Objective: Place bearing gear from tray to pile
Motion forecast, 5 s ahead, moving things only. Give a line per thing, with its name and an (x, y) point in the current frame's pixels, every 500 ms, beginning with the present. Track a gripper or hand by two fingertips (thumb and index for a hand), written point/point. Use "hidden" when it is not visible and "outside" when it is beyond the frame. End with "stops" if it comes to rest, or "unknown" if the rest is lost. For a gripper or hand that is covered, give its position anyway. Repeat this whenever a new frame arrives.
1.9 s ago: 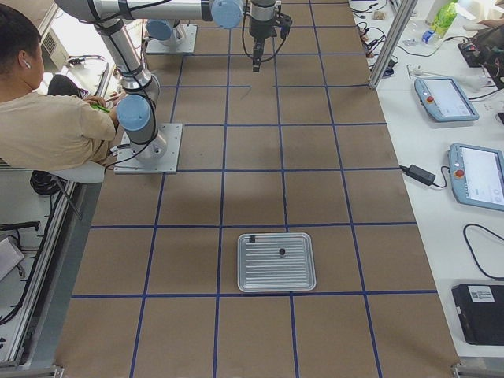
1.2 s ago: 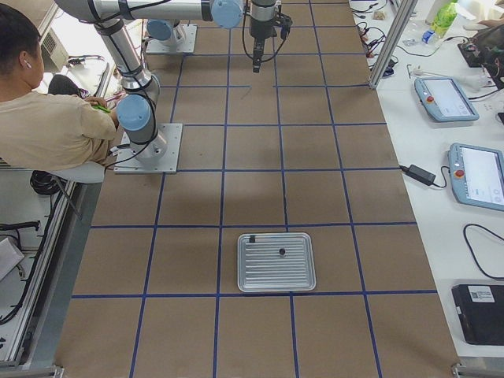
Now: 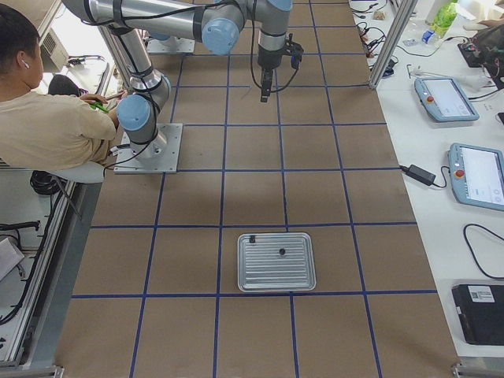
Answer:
small black bearing gear: (282, 252) (282, 252) (282, 252) (282, 252) (282, 252) (282, 252) (282, 252) (282, 252) (282, 252) (282, 252) (287, 233)
robot's right gripper: (264, 84)/(264, 101) (266, 121)/(269, 141) (268, 168)/(276, 191) (271, 203)/(282, 226) (278, 223)/(288, 246) (282, 234)/(293, 255) (282, 238)/(292, 257) (281, 240)/(290, 258) (281, 242)/(288, 257) (281, 244)/(287, 256) (283, 247)/(285, 253)

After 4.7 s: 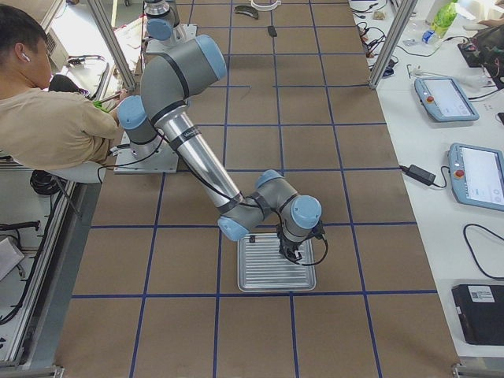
small black bearing gear: (282, 252) (291, 222) (300, 191) (300, 153) (291, 113) (283, 75) (273, 77) (263, 79) (258, 80) stops
robot's left gripper: outside outside outside outside outside outside outside outside outside (262, 8)/(262, 19) (258, 46)/(259, 57)
robot's right gripper: (281, 245)/(286, 255) (284, 245)/(287, 251) (300, 194)/(303, 199) (309, 148)/(310, 152) (305, 98)/(305, 101) (285, 72)/(284, 76) (269, 73)/(269, 76) (259, 75)/(259, 78) (264, 69)/(263, 79) (279, 72)/(278, 86) (283, 86)/(285, 102)

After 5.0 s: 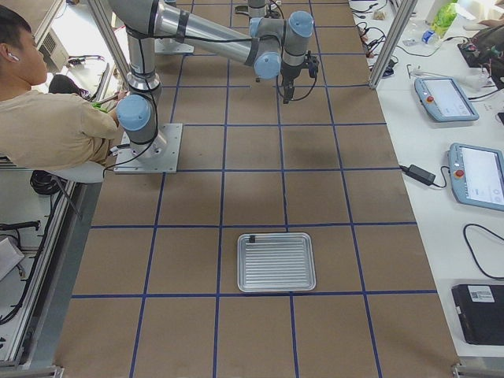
small black bearing gear: (258, 80) hidden hidden hidden (258, 80) (258, 70) (259, 55) (259, 41) (256, 37) (254, 33) (251, 29)
robot's left gripper: (258, 44)/(259, 55) (256, 60)/(256, 72) (256, 68)/(256, 80) (256, 72)/(257, 84) (257, 76)/(257, 83) (258, 76)/(259, 79) (259, 62)/(260, 65) (257, 37)/(258, 40) (252, 23)/(252, 26) stops
robot's right gripper: (283, 85)/(285, 101) (287, 110)/(292, 128) (283, 143)/(291, 163) (269, 175)/(278, 197) (259, 204)/(269, 226) (256, 224)/(267, 246) (252, 234)/(260, 254) (248, 238)/(255, 255) (247, 238)/(253, 255) (247, 239)/(254, 256) (247, 246)/(250, 252)

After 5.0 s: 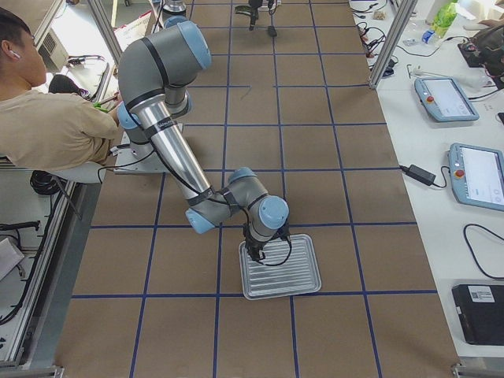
small black bearing gear: hidden hidden (263, 239) (273, 196) (283, 152) (281, 116) (274, 98) (267, 85) (264, 79) stops
green-handled reacher tool: (101, 103) (102, 102) (104, 99) (100, 92) (97, 84) (70, 62) (49, 65) (32, 76) (21, 75) (17, 63) (13, 52)
hand on the left: outside outside outside outside (71, 78)/(83, 90) (67, 69)/(74, 69) (53, 70)/(59, 67) (36, 76)/(42, 72) outside outside outside
hand on the right: (119, 98)/(124, 91) (118, 97)/(124, 91) (117, 96)/(122, 90) (108, 89)/(110, 83) (100, 83)/(98, 76) (86, 89)/(82, 80) (55, 78)/(52, 69) (19, 61)/(16, 53) (8, 54)/(6, 46) (18, 54)/(18, 46) (28, 55)/(30, 46)
robot's left gripper: (251, 23)/(250, 29) (257, 12)/(257, 21) outside outside outside outside outside outside outside outside/(262, 1) (264, 28)/(267, 38)
robot's right gripper: (248, 246)/(250, 252) (246, 247)/(248, 252) (256, 232)/(258, 237) (277, 186)/(278, 191) (282, 144)/(283, 149) (280, 109)/(280, 113) (274, 84)/(273, 88) (265, 79)/(264, 83) (263, 74)/(261, 79) (273, 68)/(270, 82) (283, 75)/(280, 90)

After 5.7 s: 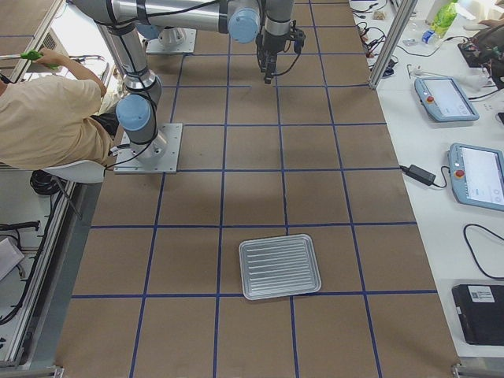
green-handled reacher tool: (17, 57) (23, 60) (23, 53) (23, 45) (22, 37) (13, 23) hidden hidden hidden hidden hidden
hand on the right: (36, 61)/(39, 52) (43, 65)/(46, 56) (43, 56)/(47, 50) (42, 45)/(46, 44) (42, 34)/(46, 37) (31, 16)/(36, 20) outside outside outside outside outside
robot's left gripper: (260, 60)/(262, 71) (262, 69)/(264, 81) (264, 72)/(266, 84) (265, 73)/(266, 82) (266, 74)/(266, 77) (263, 53)/(263, 56) (256, 27)/(256, 30) (252, 15)/(252, 18) (250, 20)/(250, 22) (250, 20)/(250, 24) (255, 10)/(254, 20)

